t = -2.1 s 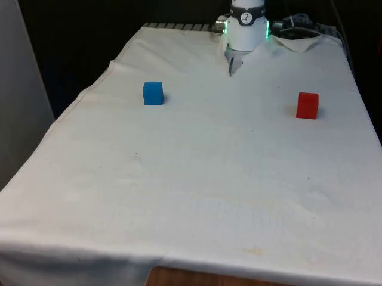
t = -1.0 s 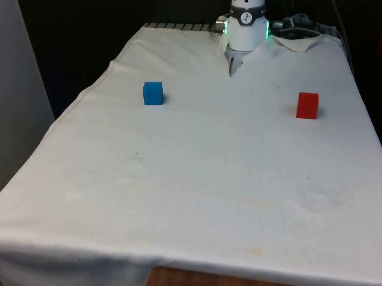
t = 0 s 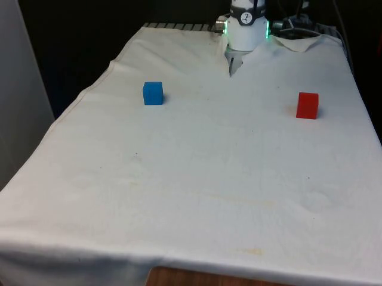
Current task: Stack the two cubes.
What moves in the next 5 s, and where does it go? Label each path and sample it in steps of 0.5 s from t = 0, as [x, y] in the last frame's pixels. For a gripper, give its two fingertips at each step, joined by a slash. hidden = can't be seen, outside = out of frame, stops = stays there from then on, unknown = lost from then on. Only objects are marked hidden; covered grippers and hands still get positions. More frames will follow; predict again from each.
red cube: [307, 105] [307, 105] [307, 105] [307, 105] [307, 105] [307, 105] [307, 105] [307, 105] [306, 105] [303, 105] [301, 101]
black robot gripper: [254, 14]/[297, 18] [266, 30]/[309, 34] [279, 47]/[321, 50] [287, 64]/[328, 66] [291, 80]/[331, 82] [292, 92]/[331, 93] [289, 98]/[326, 98] [285, 101]/[323, 102] [286, 105]/[320, 106] [289, 109]/[315, 110] [289, 106]/[313, 107]

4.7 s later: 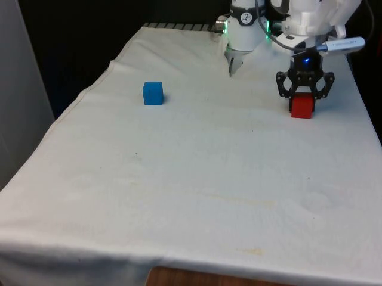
red cube: [302, 105] [301, 98] [292, 83] [279, 73] [267, 62] [254, 51] [241, 43] [225, 41] [211, 41] [202, 41] [191, 41]
black robot gripper: [290, 111]/[313, 111] [288, 103]/[312, 104] [280, 89]/[304, 90] [266, 78]/[291, 80] [254, 67]/[278, 69] [243, 57]/[267, 59] [230, 48]/[254, 50] [214, 46]/[237, 48] [201, 45]/[224, 48] [192, 46]/[214, 48] [181, 46]/[203, 49]

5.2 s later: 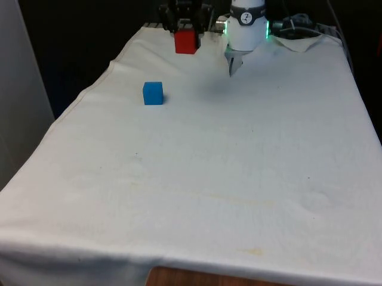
red cube: [186, 41] [182, 48] [175, 55] [166, 57] [161, 62] [156, 68] [152, 73] [151, 75] stops
black robot gripper: [175, 46]/[198, 48] [172, 52]/[194, 55] [165, 58]/[187, 61] [156, 60]/[177, 63] [152, 66]/[172, 69] [147, 71]/[167, 75] [143, 76]/[163, 80] [142, 78]/[161, 82] [140, 79]/[163, 83] [135, 79]/[166, 82] [135, 77]/[167, 81]

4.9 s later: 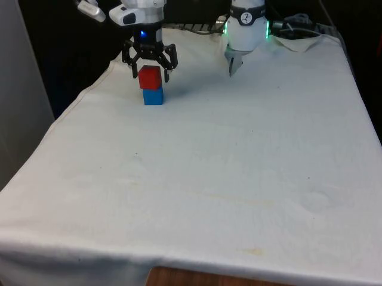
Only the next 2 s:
black robot gripper: [135, 78]/[167, 82] [134, 71]/[167, 74] [135, 59]/[168, 62] [138, 49]/[171, 51] [141, 45]/[176, 46]

